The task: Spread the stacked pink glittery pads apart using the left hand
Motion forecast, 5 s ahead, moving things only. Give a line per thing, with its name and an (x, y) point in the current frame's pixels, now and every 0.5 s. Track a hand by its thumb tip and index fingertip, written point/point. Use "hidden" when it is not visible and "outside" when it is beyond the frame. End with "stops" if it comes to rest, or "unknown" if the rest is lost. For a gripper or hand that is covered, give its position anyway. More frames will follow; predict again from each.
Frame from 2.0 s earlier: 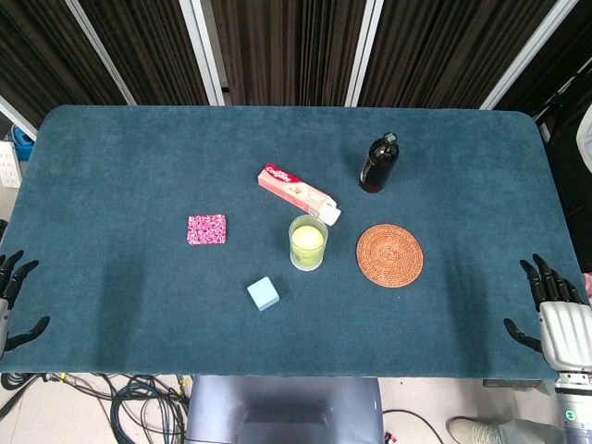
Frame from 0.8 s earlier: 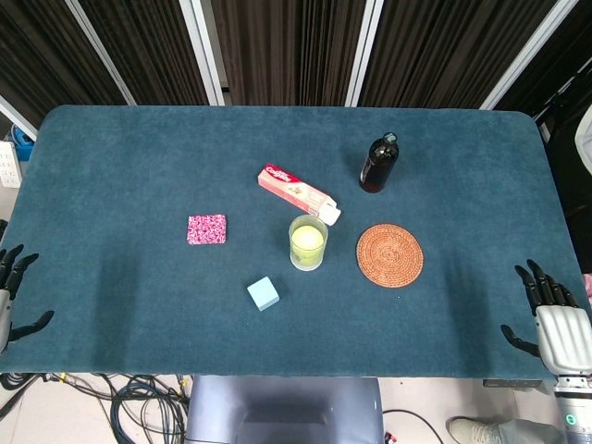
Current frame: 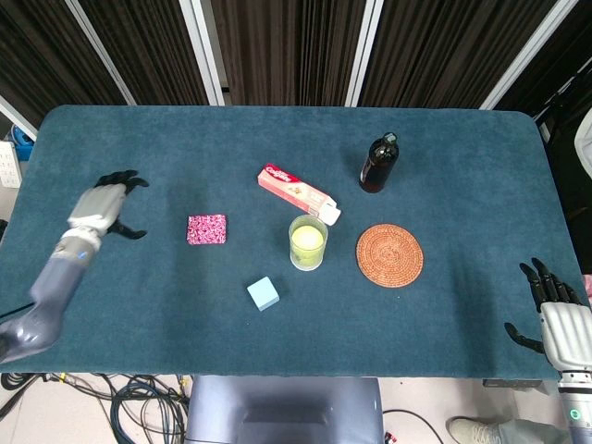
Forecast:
pink glittery pad: (206, 228) (206, 228) (206, 228) (206, 228) (206, 228) (206, 228) (206, 228) (207, 228) (207, 228) (206, 228) (204, 216)
left hand: (146, 232)/(148, 185) (189, 241)/(197, 202) (195, 243)/(202, 205) (203, 245)/(210, 209) (206, 245)/(212, 213) (206, 246)/(212, 215) (205, 244)/(211, 216) (205, 244)/(210, 216) (204, 243)/(209, 216) (204, 243)/(209, 216) (203, 232)/(207, 203)

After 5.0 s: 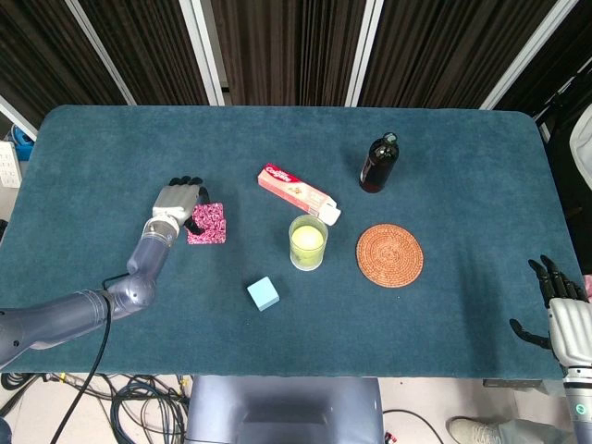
pink glittery pad: (204, 216) (205, 193) (211, 197) (214, 200) stops
left hand: (203, 232)/(207, 203) (204, 209)/(208, 181) (211, 210)/(215, 185) (213, 214)/(218, 188) (212, 216)/(219, 187) (211, 229)/(220, 199) (195, 244)/(205, 211) (199, 246)/(207, 214) stops
right hand: (512, 320)/(529, 261) (518, 318)/(538, 259) stops

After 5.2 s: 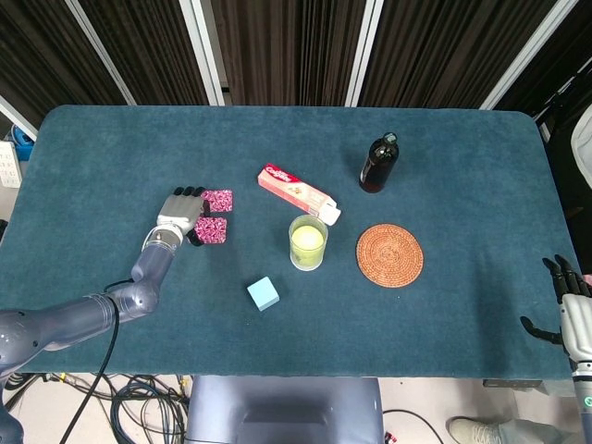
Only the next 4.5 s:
pink glittery pad: (207, 229) (208, 228) (208, 228) (208, 226) (208, 227) (206, 238) (198, 256) (198, 266) stops
left hand: (202, 243)/(207, 216) (202, 242)/(208, 216) (202, 242)/(208, 215) (201, 241)/(207, 213) (202, 241)/(207, 214) (200, 252)/(206, 224) (191, 271)/(197, 243) (190, 281)/(197, 252) stops

